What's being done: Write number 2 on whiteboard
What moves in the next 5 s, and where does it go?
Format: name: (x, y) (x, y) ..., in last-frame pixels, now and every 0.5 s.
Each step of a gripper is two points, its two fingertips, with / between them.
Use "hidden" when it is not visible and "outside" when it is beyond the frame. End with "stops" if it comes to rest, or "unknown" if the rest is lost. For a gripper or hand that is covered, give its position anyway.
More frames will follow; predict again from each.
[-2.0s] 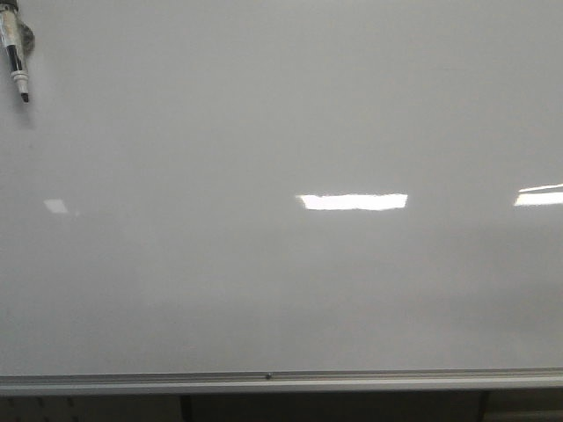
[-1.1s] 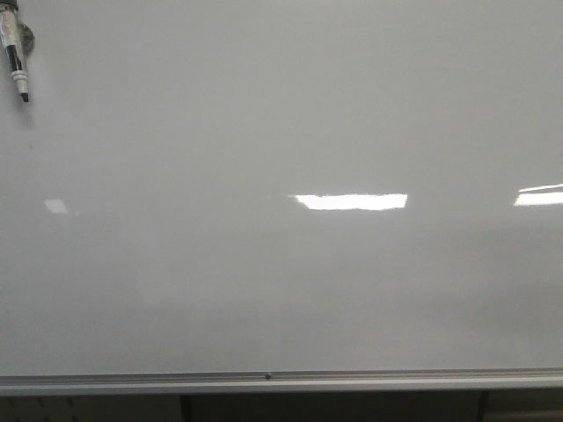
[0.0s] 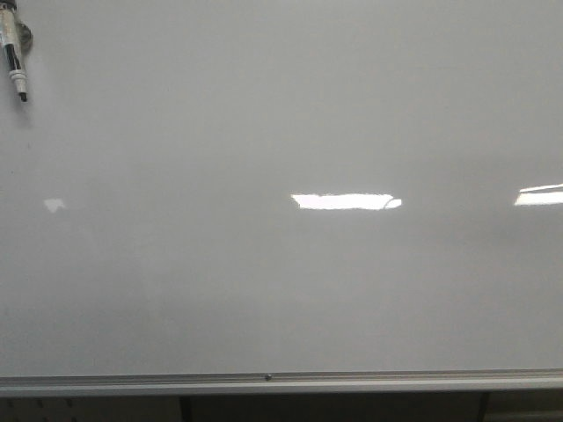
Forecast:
black whiteboard marker with taped magnet: (15, 43) (15, 43) (15, 43) (14, 43) (13, 42) (55, 50) (123, 64) (144, 92) (157, 85) (157, 85) (196, 81)
robot's left gripper: outside outside outside outside (9, 67)/(60, 53) (35, 72)/(47, 69) (103, 107)/(110, 108) (115, 135)/(117, 137) (129, 131)/(131, 131) stops
robot's right gripper: outside outside outside outside outside outside outside outside outside outside/(244, 22) outside/(233, 12)

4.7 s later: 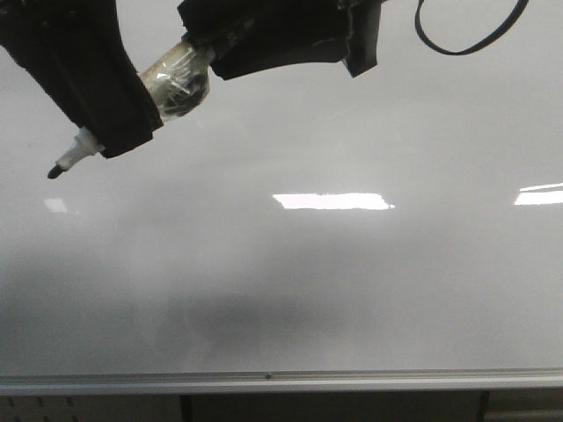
black whiteboard marker with taped magnet: (157, 85) (218, 79) (278, 72) (305, 39) (332, 6) (344, 0) (352, 0) (404, 0) (403, 35) (386, 72) (418, 65)
robot's left gripper: (128, 131)/(131, 132) (129, 131)/(132, 131) (129, 128)/(140, 129) (134, 128)/(135, 128) (136, 128)/(136, 128) stops
robot's right gripper: outside/(238, 21) outside/(233, 12) outside outside outside outside outside outside outside outside outside

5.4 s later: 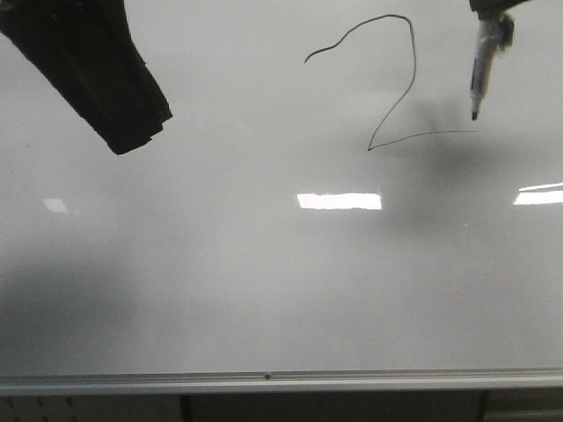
black whiteboard marker with taped magnet: (489, 43) (386, 6) (323, 7) (266, 0) (253, 3) (210, 16) (55, 4) hidden (1, 43) (10, 65) (10, 65)
robot's left gripper: (139, 125)/(139, 125) (175, 104)/(177, 101) (270, 28)/outside (282, 1)/outside (277, 3)/outside (203, 71)/(208, 70) (45, 45)/(54, 43) outside outside/(4, 83) (0, 116)/(15, 113) outside/(17, 120)

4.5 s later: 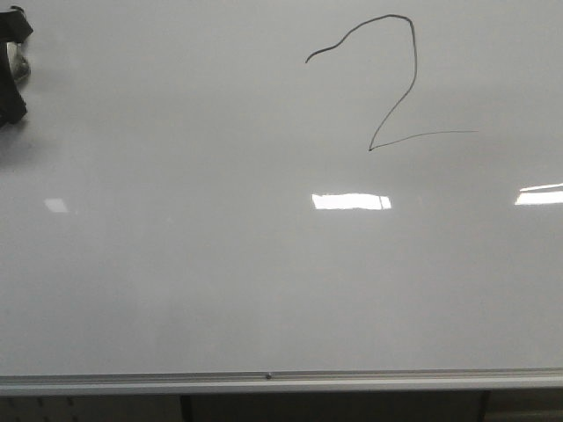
robot's left gripper: (2, 114)/(15, 111) outside/(19, 121) outside outside outside outside outside stops

